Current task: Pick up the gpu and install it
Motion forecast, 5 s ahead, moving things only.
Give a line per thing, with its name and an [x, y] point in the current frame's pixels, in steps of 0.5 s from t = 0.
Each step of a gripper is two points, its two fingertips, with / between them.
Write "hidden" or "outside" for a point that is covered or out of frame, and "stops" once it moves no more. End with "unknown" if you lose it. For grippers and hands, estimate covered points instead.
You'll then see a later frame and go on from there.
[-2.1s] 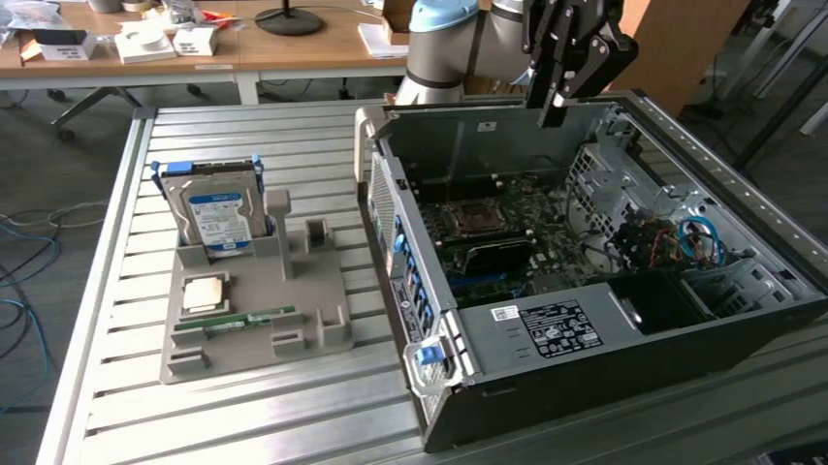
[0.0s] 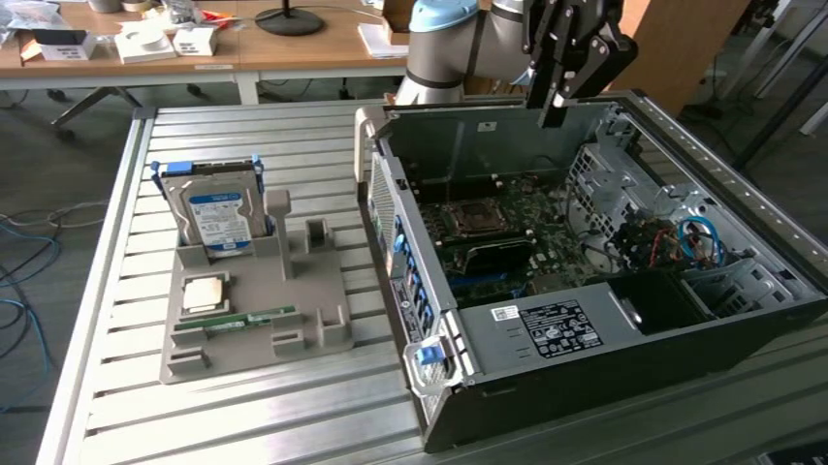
black two-finger gripper: [534, 106]/[551, 124] [531, 114]/[548, 132] [529, 121]/[545, 140] [526, 129]/[541, 148] [523, 136]/[538, 155] [521, 139]/[536, 159] [520, 143]/[534, 163] [517, 150]/[531, 169] [515, 156]/[528, 177] [513, 161]/[526, 182] [512, 164]/[524, 185]

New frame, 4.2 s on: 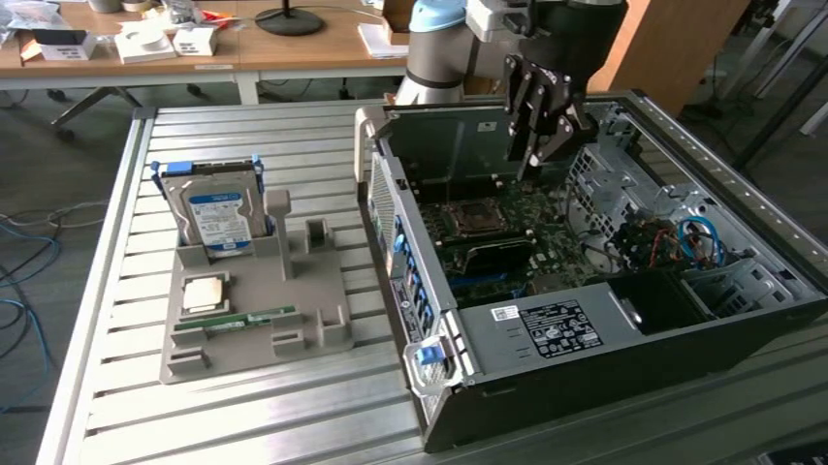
black two-finger gripper: [514, 159]/[527, 180] [512, 162]/[525, 183] [511, 166]/[524, 186] [510, 169]/[522, 190] [509, 171]/[521, 192] [508, 173]/[520, 194] stops

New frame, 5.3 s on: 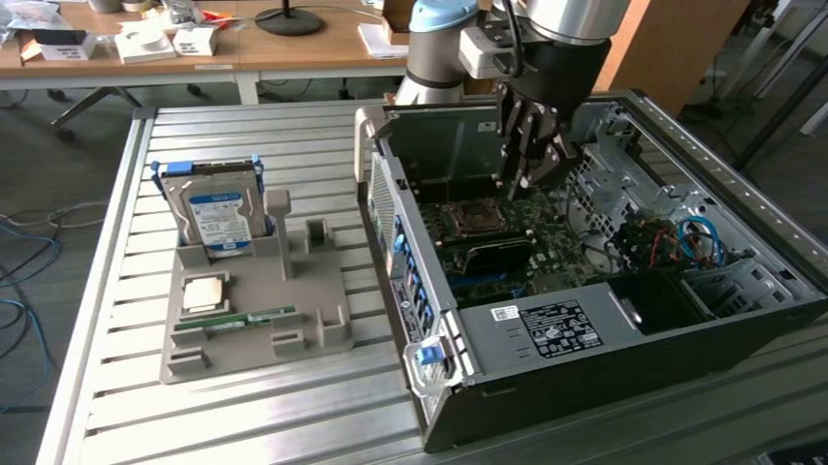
black two-finger gripper: [507, 180]/[519, 200] [506, 182]/[518, 202] [505, 184]/[516, 205] [505, 186]/[515, 207] [505, 186]/[515, 207] [505, 188]/[514, 205] [507, 193]/[512, 202] [507, 194]/[510, 202] [506, 195]/[510, 203] [503, 199]/[507, 207] [501, 203]/[505, 211]

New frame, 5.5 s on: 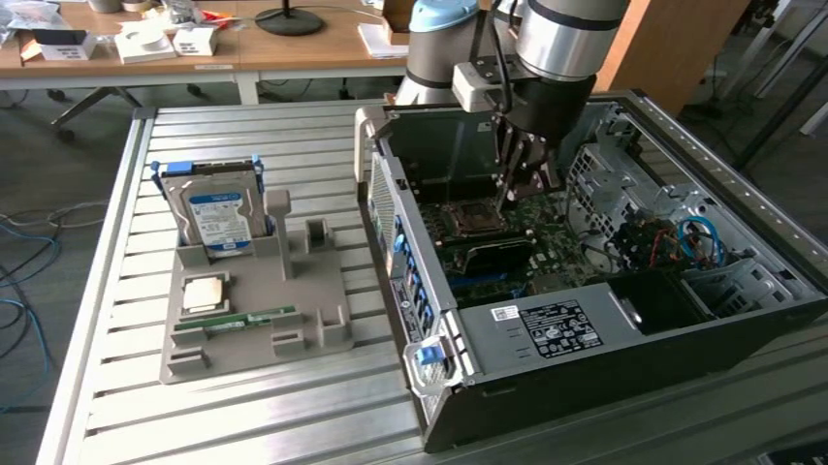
black two-finger gripper: [501, 205]/[505, 213] [499, 206]/[503, 214] [495, 209]/[499, 217] [494, 211]/[498, 219] [493, 213]/[496, 220] [491, 214]/[495, 222] [490, 216]/[494, 224] [489, 218]/[493, 225] stops

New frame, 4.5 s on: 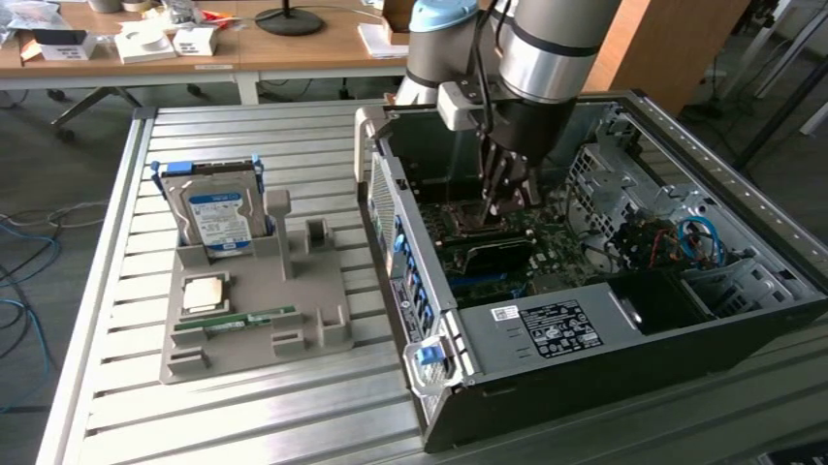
black two-finger gripper: [488, 220]/[492, 227] [486, 223]/[490, 231] [485, 225]/[489, 233] [485, 226]/[488, 234] [484, 227]/[487, 235] [483, 228]/[486, 236] stops

